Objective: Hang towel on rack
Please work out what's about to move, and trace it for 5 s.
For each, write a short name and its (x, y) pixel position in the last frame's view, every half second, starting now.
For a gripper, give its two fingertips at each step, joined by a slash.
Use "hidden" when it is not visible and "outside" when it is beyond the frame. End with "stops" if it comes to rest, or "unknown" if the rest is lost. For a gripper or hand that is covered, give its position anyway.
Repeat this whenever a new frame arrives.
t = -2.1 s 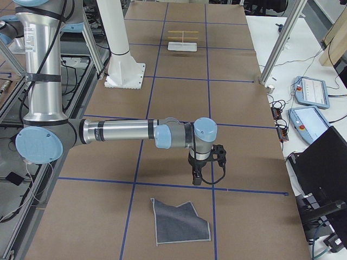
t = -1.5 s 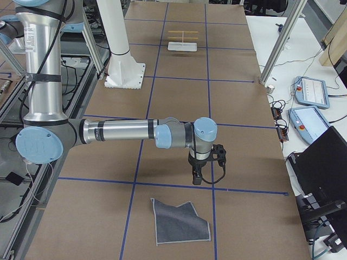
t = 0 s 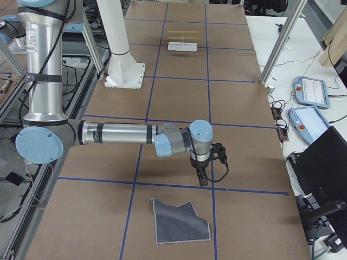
dark gray towel: (179, 223) (179, 223) (179, 223) (179, 223) (180, 223) (181, 223) (189, 205) (203, 174) (219, 140) (220, 108) (216, 81)
robot's left gripper: outside outside outside outside outside outside outside outside outside outside (207, 15)/(206, 15)
robot's right gripper: (197, 167)/(202, 184) (188, 191)/(192, 209) (184, 202)/(189, 220) (183, 205)/(187, 220) (181, 207)/(184, 221) (183, 213)/(183, 215) (191, 200)/(191, 200) (211, 173)/(211, 173) (223, 134)/(223, 134) (223, 98)/(223, 99) (214, 73)/(215, 73)

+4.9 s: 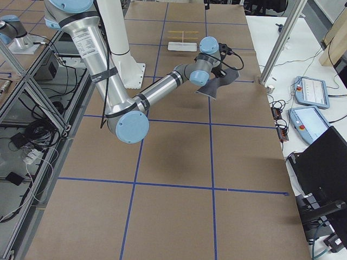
dark gray towel: (218, 82) (209, 73) (199, 64) (195, 59) (195, 59) (195, 58) (195, 57) (196, 57) (194, 51) (192, 43) (190, 35)
robot's left gripper: (207, 11)/(206, 12) (204, 28)/(207, 28) (202, 38)/(208, 37) (201, 44)/(207, 43) (199, 47)/(204, 46) (201, 48)/(201, 48) (201, 48)/(201, 47) (201, 46)/(201, 46) (198, 40)/(198, 40) (193, 34)/(193, 34) (191, 25)/(191, 25)
robot's right gripper: (217, 76)/(218, 76) (204, 64)/(205, 64) (196, 59)/(197, 59) (193, 55)/(193, 55) (193, 53)/(194, 53) (193, 54)/(193, 54) (190, 53)/(192, 54) (189, 53)/(196, 60) (203, 71)/(210, 80) (212, 92)/(218, 103) (214, 106)/(219, 118)

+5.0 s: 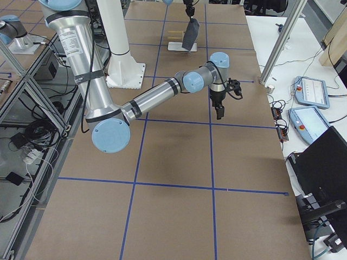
robot's left gripper: (191, 24)/(191, 24) (191, 22)/(191, 22) (191, 21)/(193, 21) (194, 12)/(194, 15) outside/(194, 3) outside outside stops
robot's right gripper: (214, 107)/(219, 119) (215, 116)/(220, 129) (218, 127)/(224, 142) (218, 145)/(224, 161) (213, 160)/(220, 176) (208, 164)/(215, 181) (206, 166)/(212, 183) (207, 166)/(212, 183) (202, 169)/(207, 187) (193, 177)/(196, 195) (189, 178)/(191, 197)

